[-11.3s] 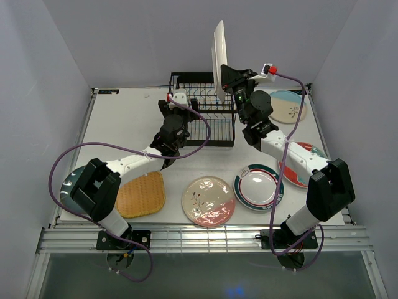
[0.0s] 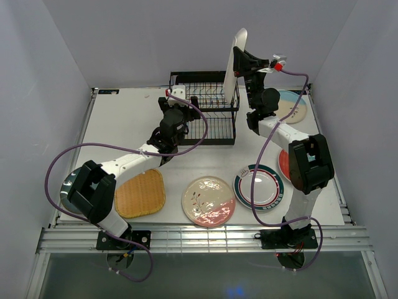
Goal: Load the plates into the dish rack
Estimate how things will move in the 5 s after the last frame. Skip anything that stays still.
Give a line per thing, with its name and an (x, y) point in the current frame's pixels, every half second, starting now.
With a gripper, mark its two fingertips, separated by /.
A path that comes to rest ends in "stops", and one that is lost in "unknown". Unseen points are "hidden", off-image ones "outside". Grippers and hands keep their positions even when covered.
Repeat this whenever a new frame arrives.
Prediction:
white rectangular plate: (235, 65) (231, 65) (225, 62) (219, 59) (220, 57) (223, 54) (227, 53) (227, 55) (226, 58) (225, 61) (225, 64)
robot's right gripper: (237, 46)/(239, 46) (231, 46)/(233, 46) (222, 39)/(224, 39) (218, 41)/(219, 40) (215, 46)/(217, 45) (222, 37)/(224, 36) (228, 33)/(229, 32) (228, 35)/(229, 34) (226, 38)/(227, 38) (222, 46)/(224, 46) (223, 48)/(225, 48)

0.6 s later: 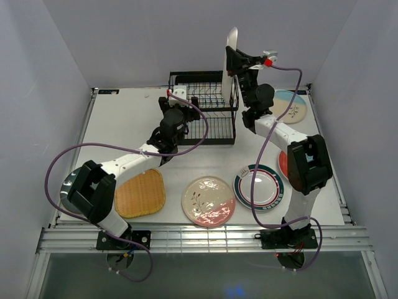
white rectangular plate: (229, 65) (224, 62) (219, 59) (221, 57) (225, 54) (227, 53) (227, 55) (225, 58) (225, 62) stops
robot's right gripper: (228, 46)/(230, 45) (220, 39)/(222, 39) (217, 41)/(219, 41) (215, 45)/(217, 44) (224, 36)/(225, 36) (227, 33)/(229, 33) (227, 35)/(229, 34) (225, 39)/(226, 39) (222, 47)/(224, 47) (223, 48)/(227, 47) (222, 47)/(231, 46)

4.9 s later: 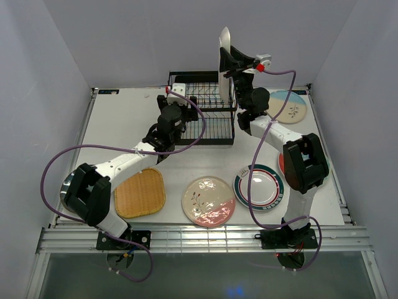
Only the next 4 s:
robot's right gripper: (222, 47)/(231, 46) (221, 46)/(233, 45) (233, 28)/(247, 26) outside (224, 37)/(239, 36) (223, 47)/(237, 46) (223, 45)/(232, 45) (223, 48)/(225, 48) (228, 56)/(230, 55)

